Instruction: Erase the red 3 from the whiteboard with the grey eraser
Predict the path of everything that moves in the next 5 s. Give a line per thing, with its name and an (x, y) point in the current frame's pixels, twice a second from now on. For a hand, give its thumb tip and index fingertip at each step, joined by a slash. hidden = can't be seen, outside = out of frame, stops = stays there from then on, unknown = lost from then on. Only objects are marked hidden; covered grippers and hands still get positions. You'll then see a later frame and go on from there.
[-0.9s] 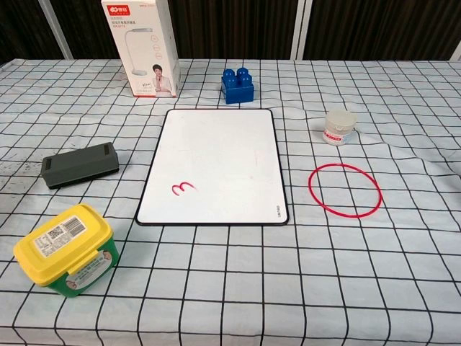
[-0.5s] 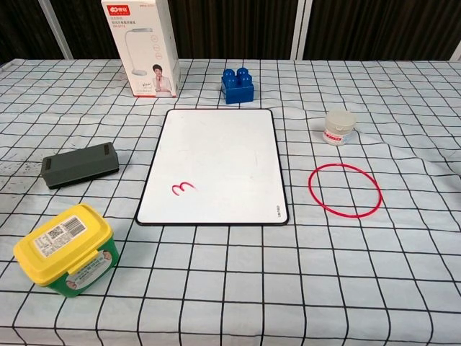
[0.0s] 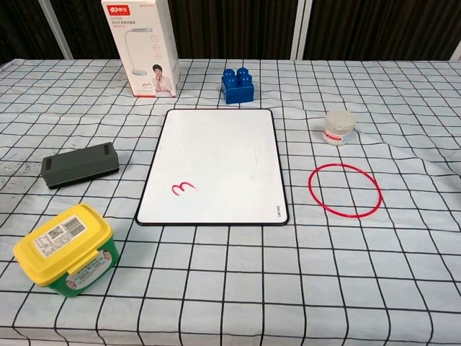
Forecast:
grey eraser: (80, 165) (80, 165) (80, 165) (80, 165) (80, 165) (80, 165) (81, 166) (79, 157) (99, 136) (159, 143) (185, 159)
robot hand: outside outside outside (48, 174)/(66, 137) (60, 174)/(73, 144) (70, 174)/(76, 150) (74, 175)/(78, 152) (71, 167)/(75, 144) (91, 146)/(96, 122) (149, 154)/(157, 129) (174, 170)/(183, 145)

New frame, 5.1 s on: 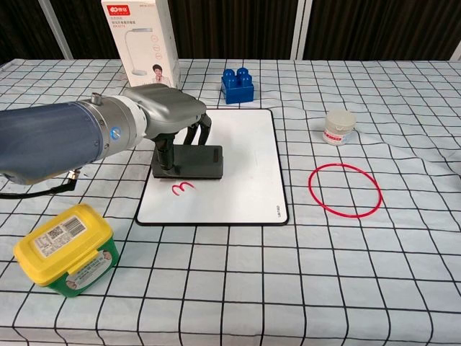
grey eraser: (187, 161) (184, 169) (181, 180) (181, 172) (181, 162) (181, 176) (161, 179) (115, 137) (58, 149) (50, 163) (49, 164)
robot hand: (177, 172)/(186, 147) (171, 184)/(183, 154) (168, 196)/(181, 164) (169, 189)/(180, 157) (169, 179)/(180, 148) (168, 192)/(182, 160) (147, 196)/(163, 163) (100, 154)/(115, 121) (40, 165)/(58, 134) (30, 178)/(49, 141) (5, 153)/(38, 94)

